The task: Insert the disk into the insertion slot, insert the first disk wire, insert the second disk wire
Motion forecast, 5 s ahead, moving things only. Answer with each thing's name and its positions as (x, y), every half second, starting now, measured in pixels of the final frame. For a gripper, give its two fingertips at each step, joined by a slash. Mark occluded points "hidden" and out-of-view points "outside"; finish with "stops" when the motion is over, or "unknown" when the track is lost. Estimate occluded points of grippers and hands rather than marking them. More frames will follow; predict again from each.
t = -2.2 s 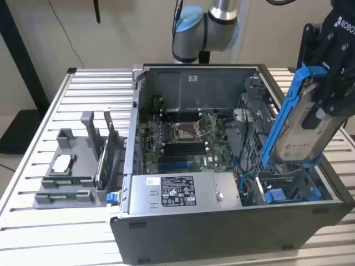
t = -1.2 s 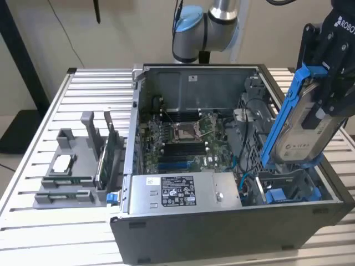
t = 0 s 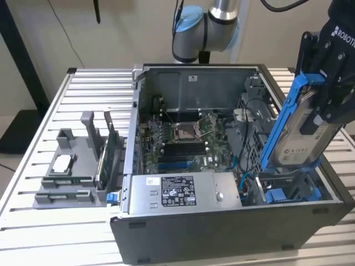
hard disk in blue caddy: (306, 126) (305, 126) (305, 127) (305, 128) (303, 130) (302, 133) (300, 136) (300, 139) (301, 142) (301, 144) (300, 146)
black Robotiq gripper: (306, 132)/(302, 125) (306, 133)/(302, 125) (305, 134)/(302, 126) (305, 135)/(301, 127) (304, 137)/(300, 129) (303, 140)/(299, 132) (301, 142)/(297, 135) (302, 145)/(299, 137) (303, 147)/(299, 139) (304, 150)/(300, 142) (303, 152)/(299, 144)

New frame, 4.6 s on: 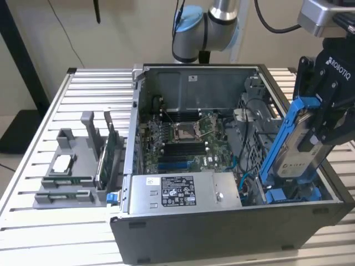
hard disk in blue caddy: (301, 144) (300, 146) (299, 149) (299, 151) (298, 153) (298, 154) (297, 156) (296, 157) (296, 159) stops
black Robotiq gripper: (304, 150)/(300, 142) (303, 152)/(299, 145) (302, 155)/(298, 147) (301, 157)/(297, 149) (300, 158)/(297, 151) (299, 160)/(296, 152) (299, 161)/(295, 154) (298, 163)/(294, 155) (297, 164)/(293, 157) (296, 166)/(292, 158) (295, 168)/(292, 160)

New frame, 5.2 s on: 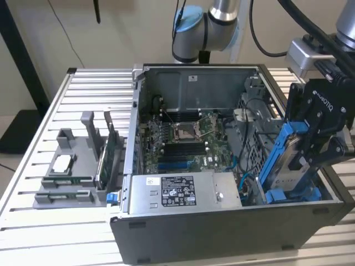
hard disk in blue caddy: (295, 162) (283, 186) (280, 191) stops
black Robotiq gripper: (295, 168)/(291, 161) (296, 170)/(288, 154) (297, 169)/(288, 150) (298, 167)/(288, 148) (297, 163)/(287, 145) (295, 159)/(285, 142) (294, 155)/(283, 140) (291, 151)/(281, 140) (287, 146)/(280, 133) (285, 143)/(279, 126) (287, 141)/(280, 124)

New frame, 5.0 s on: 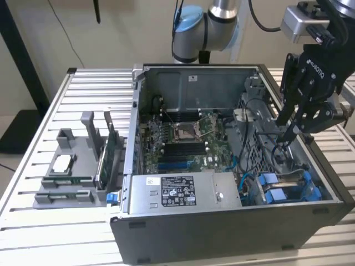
black Robotiq gripper: (287, 141)/(280, 124) (288, 144)/(281, 127) (288, 145)/(281, 128) (287, 145)/(281, 129) (287, 146)/(280, 130) (286, 146)/(280, 132) (284, 145)/(280, 134) (283, 144)/(280, 135) stops

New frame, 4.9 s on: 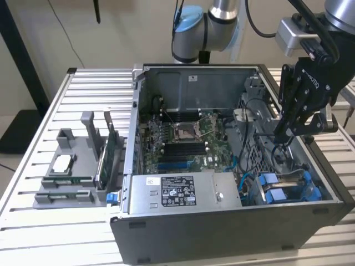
black disk wire: (272, 136) (273, 137) (273, 137) (274, 140) (276, 142) (278, 145) (279, 146) (280, 147) stops
black Robotiq gripper: (282, 142)/(280, 137) (282, 144)/(280, 139) (282, 145)/(280, 140) (284, 149)/(281, 144) (287, 154)/(285, 149) (291, 158)/(289, 153) (292, 161)/(290, 156) (294, 163)/(291, 158) (295, 165)/(292, 160) stops

